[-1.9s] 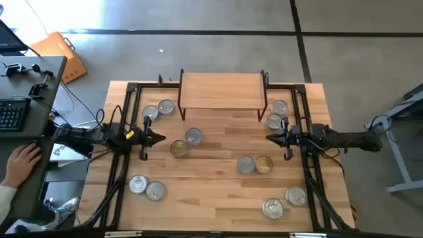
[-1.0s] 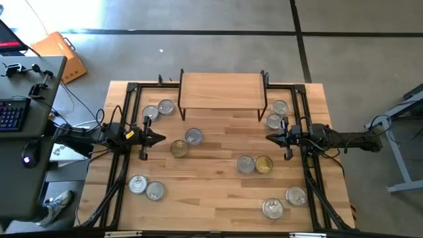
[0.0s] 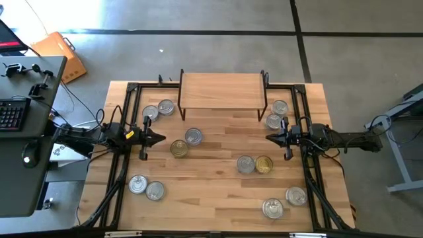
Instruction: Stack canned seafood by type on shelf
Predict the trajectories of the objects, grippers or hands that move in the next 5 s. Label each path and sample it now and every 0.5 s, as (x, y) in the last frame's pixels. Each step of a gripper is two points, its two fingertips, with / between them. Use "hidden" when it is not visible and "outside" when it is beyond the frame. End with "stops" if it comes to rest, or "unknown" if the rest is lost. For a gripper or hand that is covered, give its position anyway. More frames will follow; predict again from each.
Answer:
robot's right gripper: (266, 137)/(266, 137) (266, 137)/(266, 137) (266, 137)/(266, 137) (266, 135)/(266, 135) (266, 135)/(266, 134) (263, 147)/(263, 147) (249, 166)/(249, 163) (238, 172)/(238, 166) (240, 169)/(242, 165) (244, 171)/(244, 171) (236, 172)/(236, 172)

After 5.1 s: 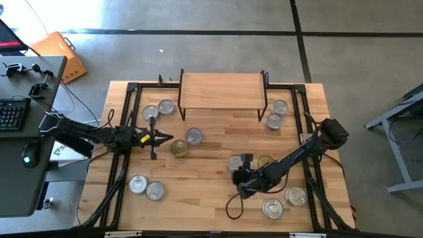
silver can: (236, 164) (231, 159) (234, 161) (233, 161) (233, 161) (233, 160) (232, 159) (230, 158) (223, 151) (220, 150) (219, 151)
robot's left gripper: (174, 137)/(174, 138) (175, 137)/(175, 137) (175, 137)/(175, 137) (175, 137)/(175, 137) (175, 136)/(175, 137) (175, 137)/(175, 137) (175, 138)/(175, 138) (181, 144)/(181, 144) (203, 142)/(202, 149) (217, 142)/(214, 152) (216, 147)/(215, 152)
robot's right gripper: (235, 172)/(235, 172) (233, 166)/(233, 166) (237, 155)/(237, 155) (230, 175)/(230, 169) (235, 172)/(235, 165) (234, 168)/(233, 167) (234, 167)/(234, 167) (228, 165)/(228, 165) (222, 157)/(222, 157) (220, 155)/(220, 155) (218, 156)/(218, 154)

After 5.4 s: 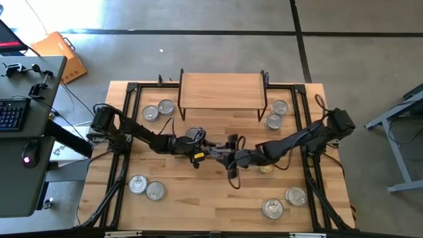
silver can: (219, 151) (220, 151) (232, 129) hidden hidden hidden hidden hidden (253, 84) stops
robot's left gripper: (216, 146)/(215, 151) (215, 145)/(214, 151) (207, 143)/(207, 151) (205, 142)/(204, 149) (205, 142)/(205, 149) (206, 142)/(205, 149) (206, 142)/(205, 150) (205, 142)/(205, 150) (205, 142)/(205, 150) (213, 144)/(213, 152) (215, 145)/(214, 154)
robot's right gripper: (217, 160)/(216, 149) (216, 154)/(216, 149) (230, 136)/(230, 131) (243, 102)/(244, 96) (243, 101)/(246, 91) (252, 86)/(253, 86) (251, 82)/(251, 81) (245, 80)/(245, 79) (235, 135)/(235, 134) (263, 168)/(263, 167) (262, 162)/(262, 161)

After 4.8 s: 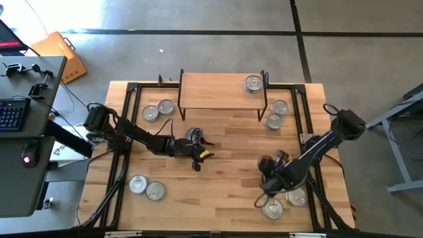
gold can: (266, 165) (254, 162) (243, 159) (238, 158) (236, 155) (233, 150) stops
robot's left gripper: (215, 145)/(214, 154) (215, 146)/(214, 154) (214, 146)/(213, 154) (215, 148)/(214, 156) (225, 148)/(223, 153) (220, 147)/(218, 152) (222, 148)/(221, 152) (223, 150)/(222, 154) (226, 148)/(223, 153) (225, 147)/(221, 153) (224, 152)/(224, 153)
robot's right gripper: (266, 168)/(266, 167) (240, 159)/(241, 158) (237, 159)/(237, 158) (250, 172)/(250, 172) (244, 159)/(244, 158) (241, 147)/(241, 146) (235, 161)/(235, 156) (232, 157)/(233, 156) (228, 154)/(228, 154) stops

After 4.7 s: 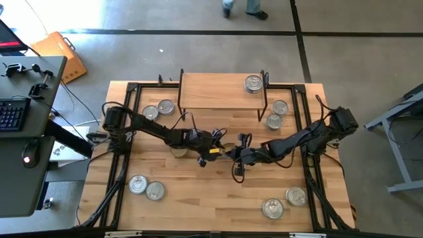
gold can: (229, 150) (231, 151) (231, 151) (232, 150) (232, 150) (232, 151) (232, 152) (231, 151) (230, 140) (225, 114) (224, 90)
robot's left gripper: (225, 149)/(222, 154) (224, 153)/(224, 153) (226, 157)/(224, 159) (227, 155)/(225, 157) (226, 156)/(226, 156) (228, 156)/(228, 156) (228, 156)/(228, 156) (229, 156)/(229, 156) (218, 147)/(218, 147) (196, 152)/(195, 153) (183, 146)/(183, 146)
robot's right gripper: (226, 154)/(226, 154) (226, 155)/(226, 155) (237, 164)/(237, 164) (238, 168)/(238, 168) (238, 171)/(238, 171) (238, 167)/(238, 161) (233, 159)/(234, 150) (231, 159)/(231, 150) (230, 159)/(231, 154) (222, 129)/(223, 124) (222, 97)/(223, 92)

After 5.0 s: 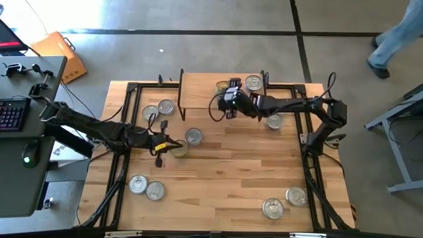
gold can: (224, 90) (223, 89) (223, 88) (222, 86) (221, 84) stops
silver can: (138, 184) (138, 184) (138, 184) (138, 184) (138, 184) (138, 184) hidden hidden hidden (172, 166) (173, 165)
robot's left gripper: (183, 146)/(183, 146) (183, 146)/(183, 147) (183, 146)/(183, 146) (183, 146)/(183, 146) (183, 146)/(183, 146) (183, 147)/(183, 147) (183, 153)/(183, 153) (146, 181)/(146, 181) (138, 171)/(138, 171) (168, 159)/(168, 159) (181, 166)/(183, 171)
robot's right gripper: (222, 97)/(223, 92) (218, 93)/(222, 82) (223, 87)/(223, 87) (219, 82)/(219, 82) (217, 80)/(217, 80) (210, 149)/(210, 148) (216, 149)/(216, 148) stops

